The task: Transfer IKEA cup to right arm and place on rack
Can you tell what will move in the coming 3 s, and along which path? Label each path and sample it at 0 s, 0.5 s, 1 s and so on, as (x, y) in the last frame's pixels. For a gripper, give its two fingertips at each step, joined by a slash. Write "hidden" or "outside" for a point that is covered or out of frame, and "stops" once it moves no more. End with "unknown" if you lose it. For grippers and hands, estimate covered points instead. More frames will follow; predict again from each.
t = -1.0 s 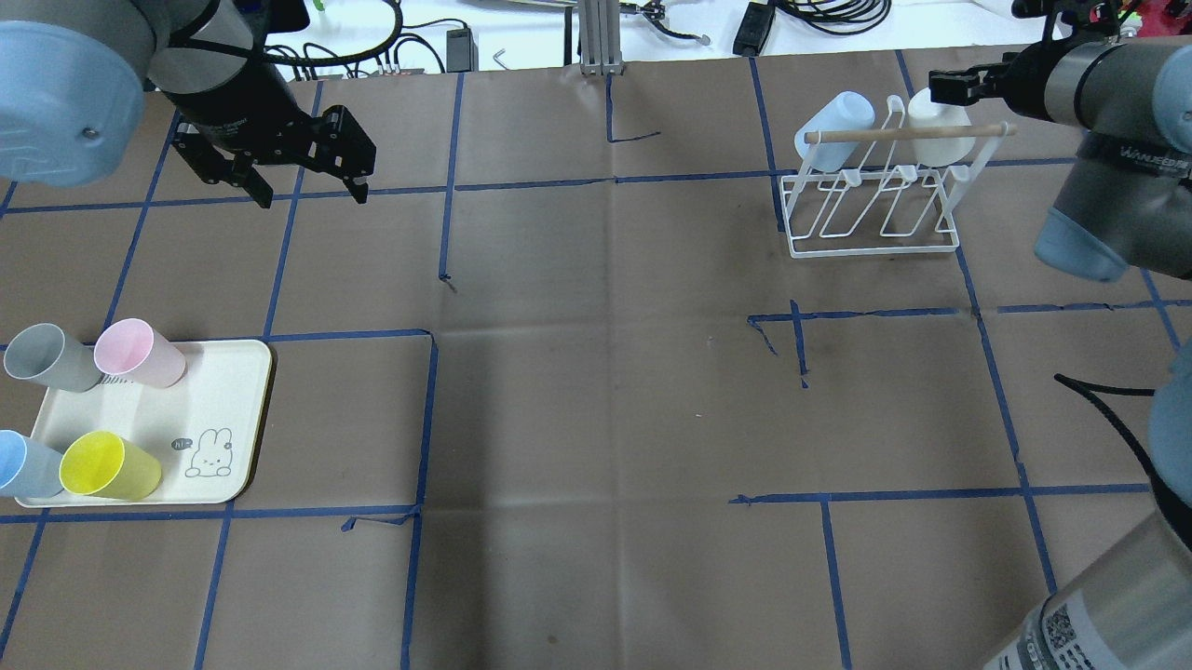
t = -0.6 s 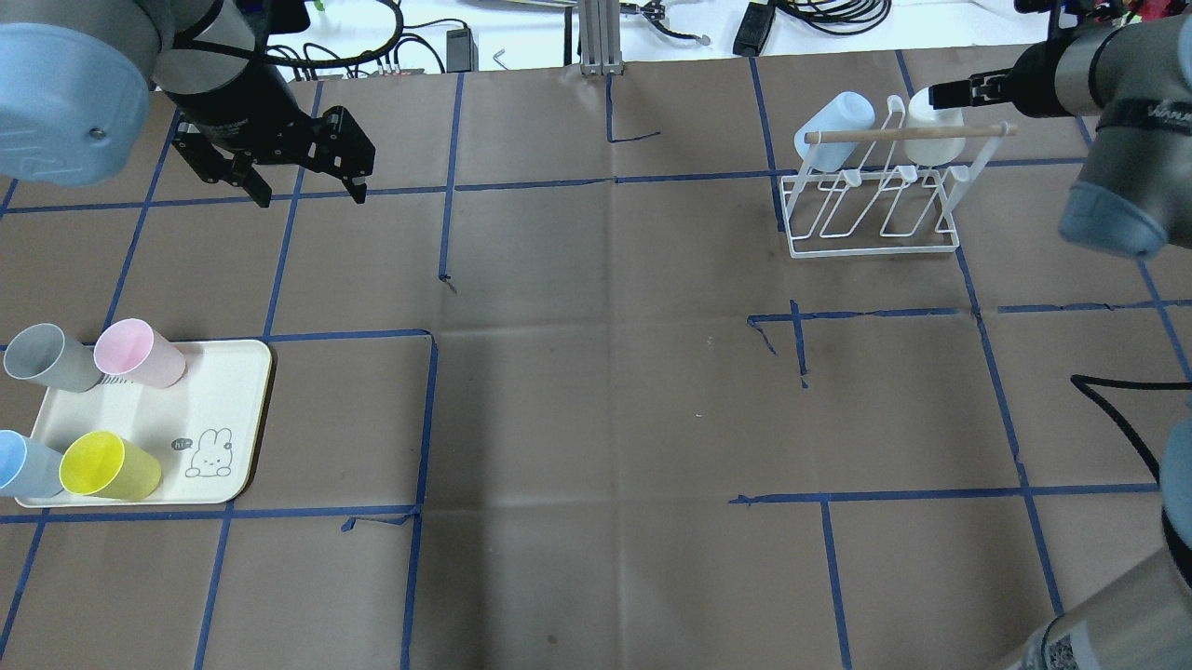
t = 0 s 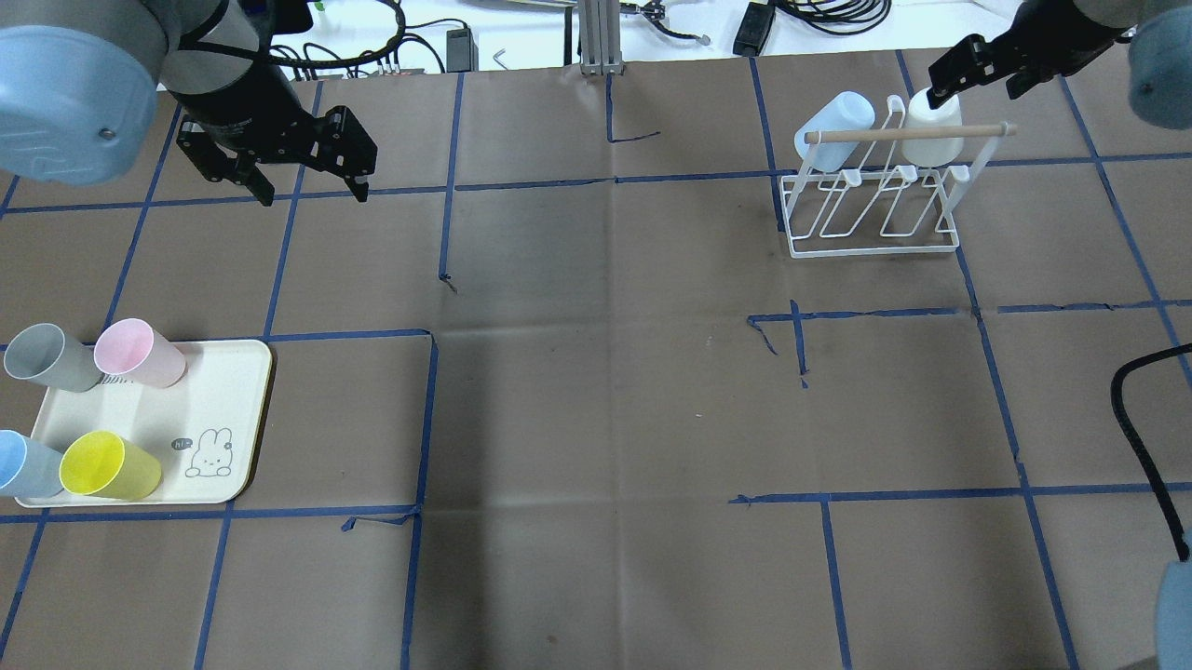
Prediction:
robot's right gripper: (930, 101)/(1004, 92) (843, 118)/(932, 115) (758, 159)/(853, 153) (761, 180)/(855, 171) (767, 169)/(862, 159) stops

